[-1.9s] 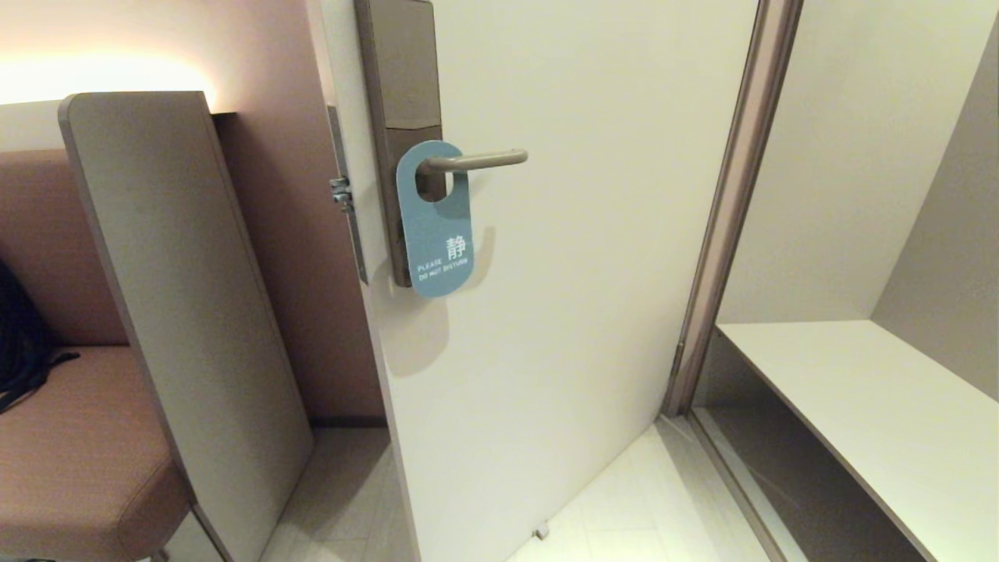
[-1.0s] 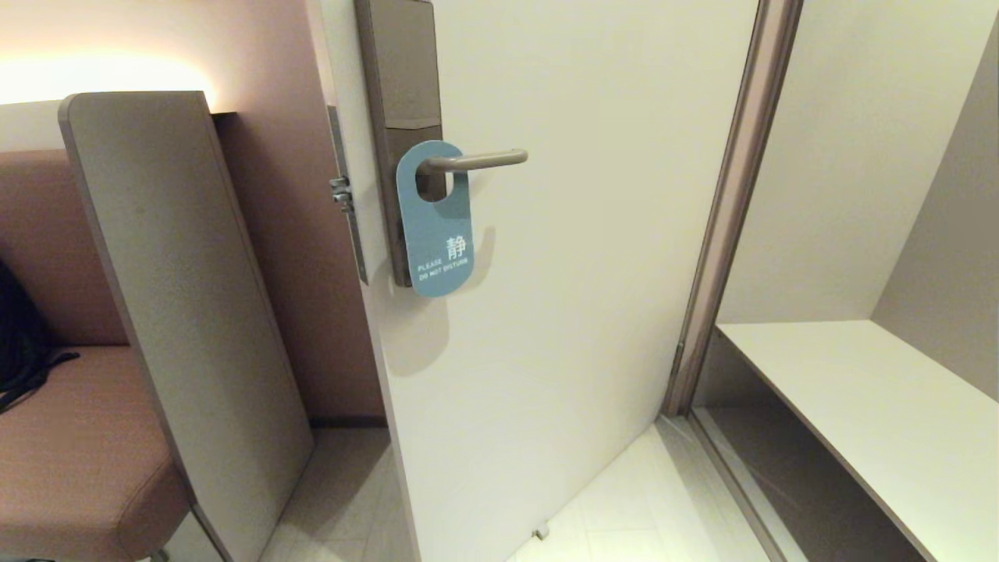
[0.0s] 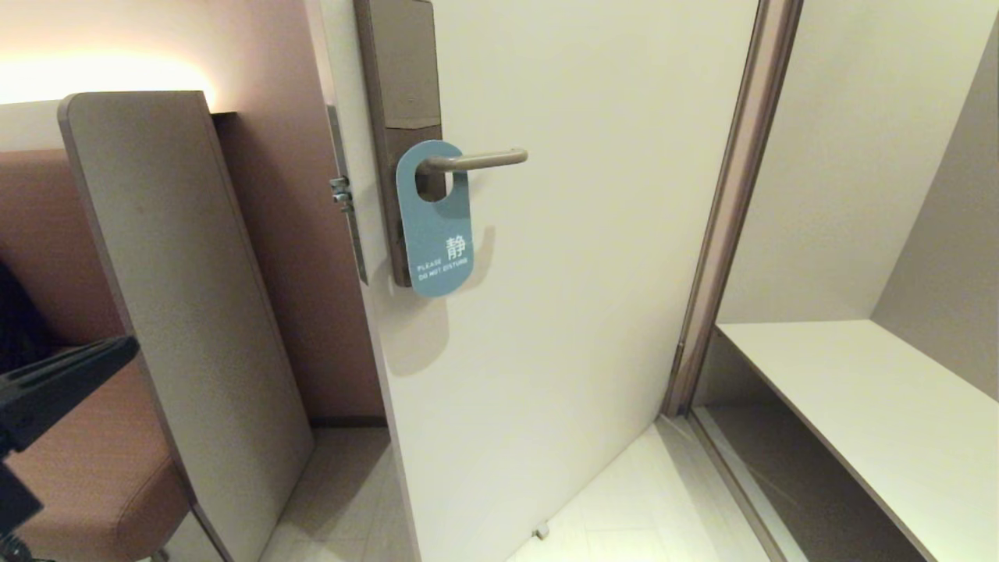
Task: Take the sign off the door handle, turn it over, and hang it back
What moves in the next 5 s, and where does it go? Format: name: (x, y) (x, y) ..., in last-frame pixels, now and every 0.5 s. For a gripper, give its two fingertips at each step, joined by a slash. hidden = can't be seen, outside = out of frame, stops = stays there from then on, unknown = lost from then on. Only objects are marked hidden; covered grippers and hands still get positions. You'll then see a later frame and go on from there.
blue do-not-disturb sign: (435, 220) (435, 220) (435, 220) (435, 220) (435, 220) (435, 220) (435, 219) (432, 218) (425, 215) (418, 213) (412, 211)
robot's left gripper: (133, 351)/(135, 352) (238, 292)/(277, 308) (279, 293)/(333, 320) (350, 301)/(405, 332) (387, 295)/(442, 326) (383, 277)/(440, 306) (387, 254)/(445, 281) (400, 239)/(457, 263) (404, 241)/(460, 263) (394, 242)/(449, 263) (393, 242)/(448, 263)

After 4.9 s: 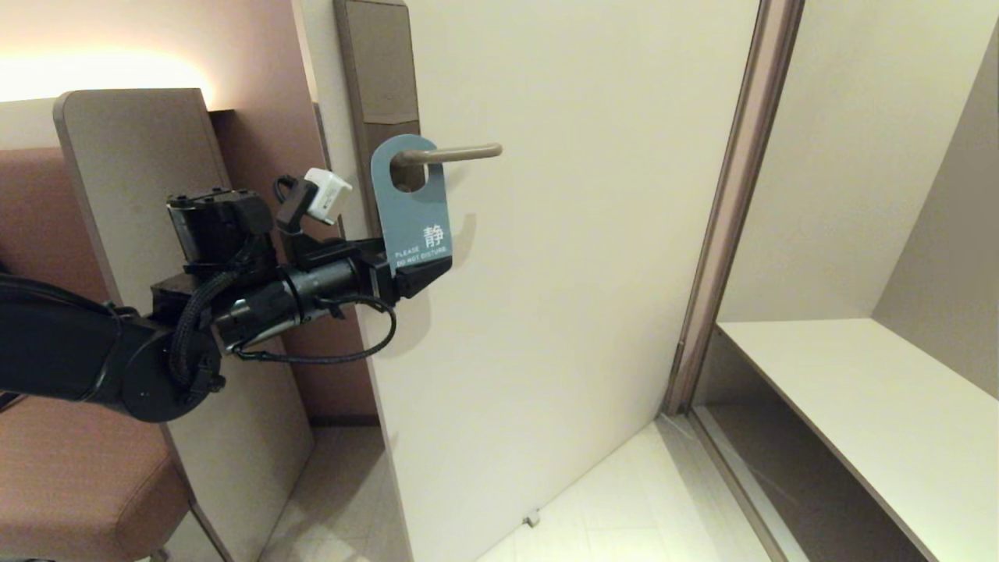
robot's left gripper: (393, 244)/(448, 265) (395, 232)/(450, 251) (398, 230)/(453, 250) (405, 226)/(459, 246) (411, 229)/(464, 248) (422, 236)/(453, 247) (436, 240)/(438, 241) (436, 236)/(437, 237) (454, 235)/(456, 236) (460, 235)/(461, 236) (443, 229)/(445, 229)

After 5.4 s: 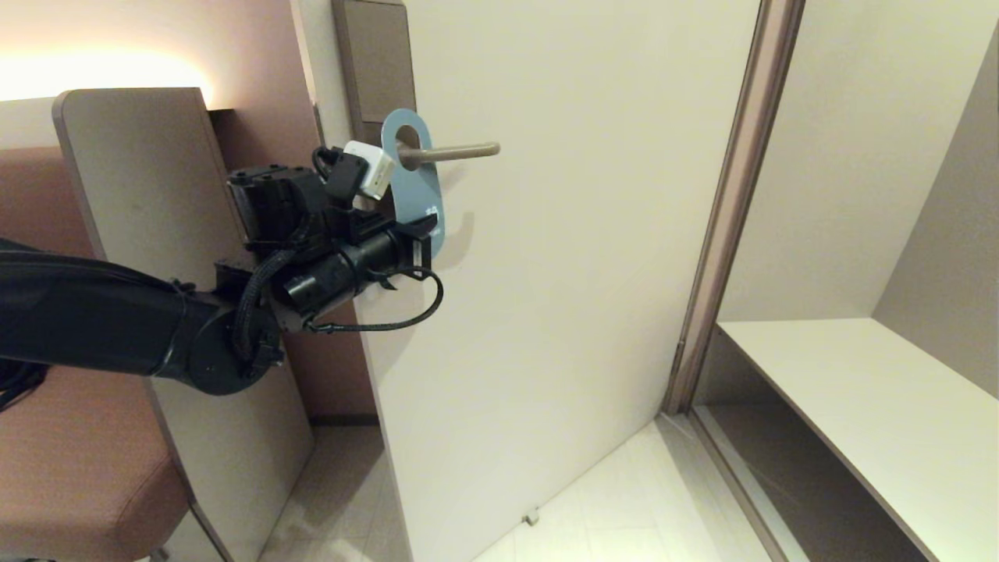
blue do-not-disturb sign: (412, 187) (413, 187) (423, 189) (445, 184) (449, 184) (447, 186) (450, 186) (461, 177) stops
robot's left gripper: (434, 221)/(436, 221) (425, 221)/(427, 222) (434, 220)/(436, 221) (455, 220)/(457, 221) (460, 209)/(461, 210) (448, 208)/(449, 209) (459, 213)/(460, 214) (473, 204)/(475, 204) (473, 206)/(475, 207) (472, 210)/(473, 210) (471, 199)/(472, 199)

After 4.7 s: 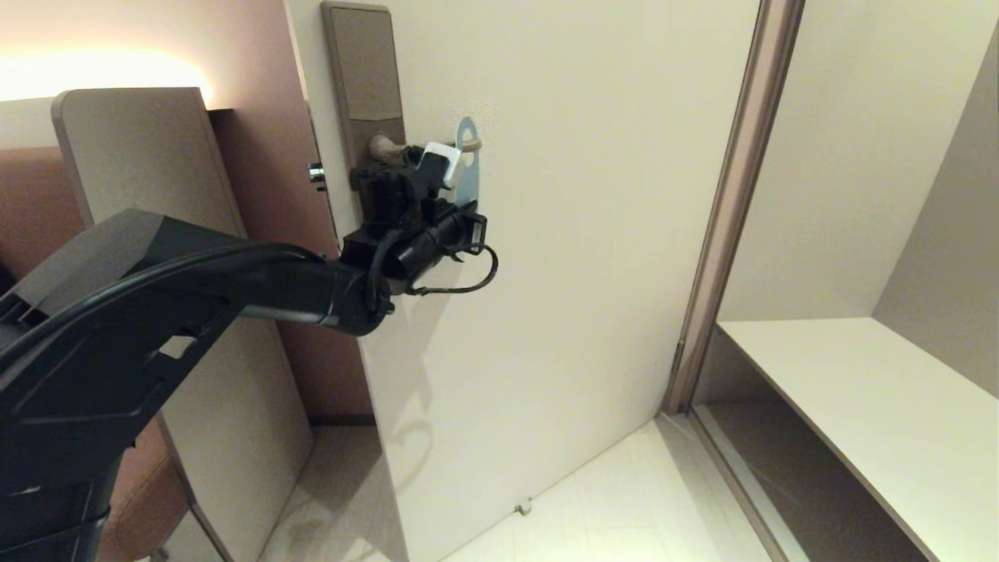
blue do-not-disturb sign: (465, 178) (468, 177) (470, 183) (505, 184) (551, 221) (579, 271) (531, 324) (507, 339) (488, 347) (503, 340) (536, 309)
robot's left gripper: (472, 204)/(474, 205) (470, 199)/(471, 200) (472, 204)/(474, 205) (502, 207)/(504, 208) (552, 242)/(554, 243) (575, 303)/(577, 305) (530, 370)/(532, 372) (502, 415)/(504, 417) (487, 421)/(487, 424) (514, 395)/(514, 398) (547, 365)/(548, 367)

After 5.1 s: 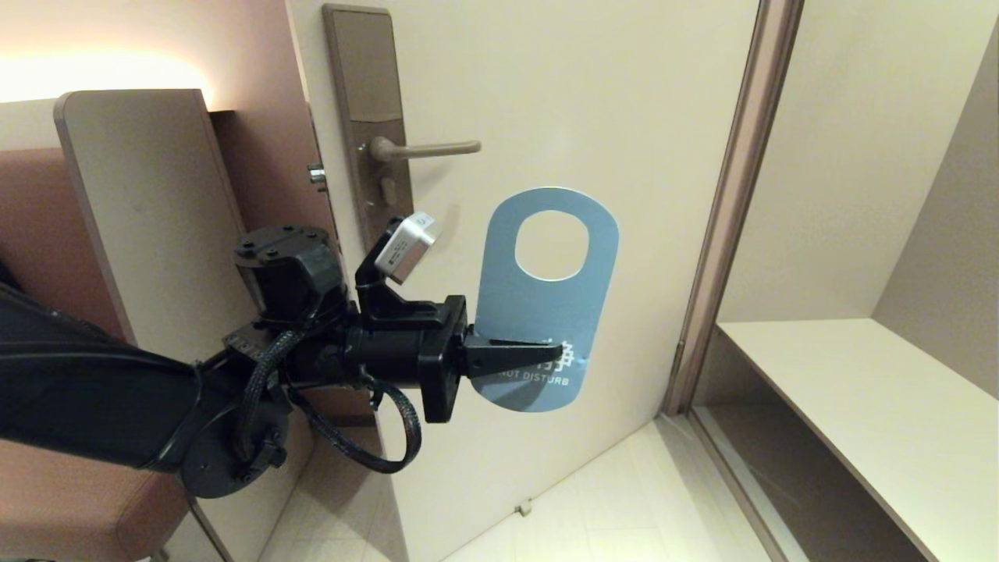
blue do-not-disturb sign: (545, 300) (563, 278) (598, 263) (618, 256) (618, 236) (628, 241) (647, 249) (662, 247) stops
robot's left gripper: (555, 352)/(556, 354) (573, 330)/(573, 332) (608, 313)/(609, 315) (627, 308)/(628, 310) (632, 288)/(632, 289) (641, 295)/(642, 296) (659, 306)/(659, 308) (675, 304)/(676, 305) (685, 293)/(686, 294) stops
robot's right gripper: outside (903, 412)/(904, 410) (768, 388)/(768, 386) (685, 356)/(685, 355) (650, 393)/(668, 355) (624, 381)/(653, 334) (610, 383)/(637, 329) (608, 385)/(635, 328) (605, 386)/(632, 330) (601, 377)/(630, 323) (609, 373)/(638, 322)

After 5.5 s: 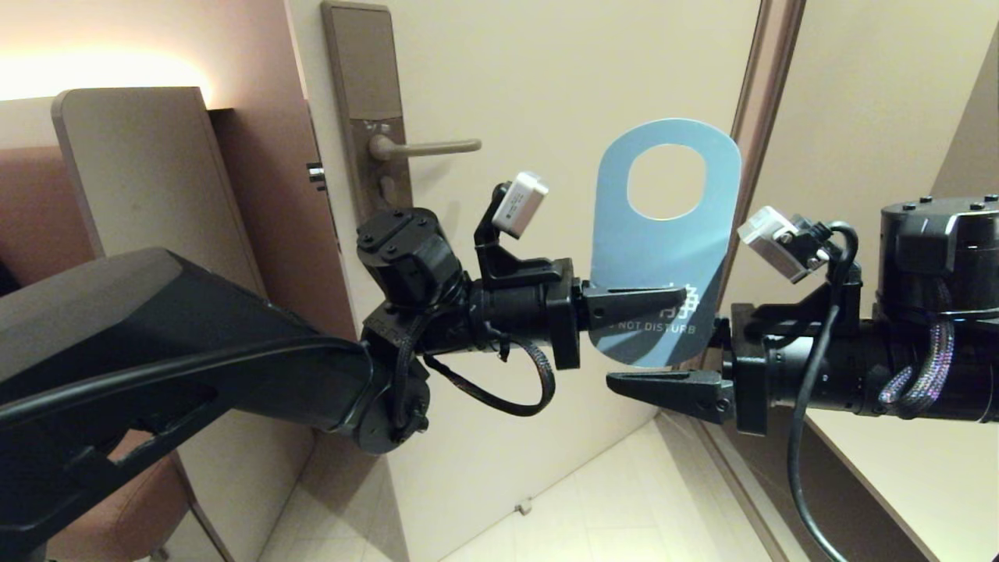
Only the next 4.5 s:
blue do-not-disturb sign: (663, 244) (663, 250) (663, 250) (666, 250) (669, 251) (668, 252) (667, 253) (669, 251) (676, 250) (685, 250)
robot's left gripper: (678, 297)/(679, 299) (678, 303)/(679, 304) (678, 302)/(679, 304) (682, 304)/(683, 305) (687, 308)/(689, 310) (680, 305)/(700, 330) (646, 304)/(674, 346) (600, 299)/(625, 340) (579, 316)/(604, 368) (556, 335)/(570, 373)
robot's right gripper: (608, 374)/(638, 324) (608, 368)/(638, 320) (617, 355)/(636, 325) (629, 343)/(630, 342) (630, 348)/(630, 347) (630, 349)/(631, 348) (629, 350)/(630, 349) (630, 350)/(631, 348) (633, 346)/(634, 345) (641, 350)/(642, 349)

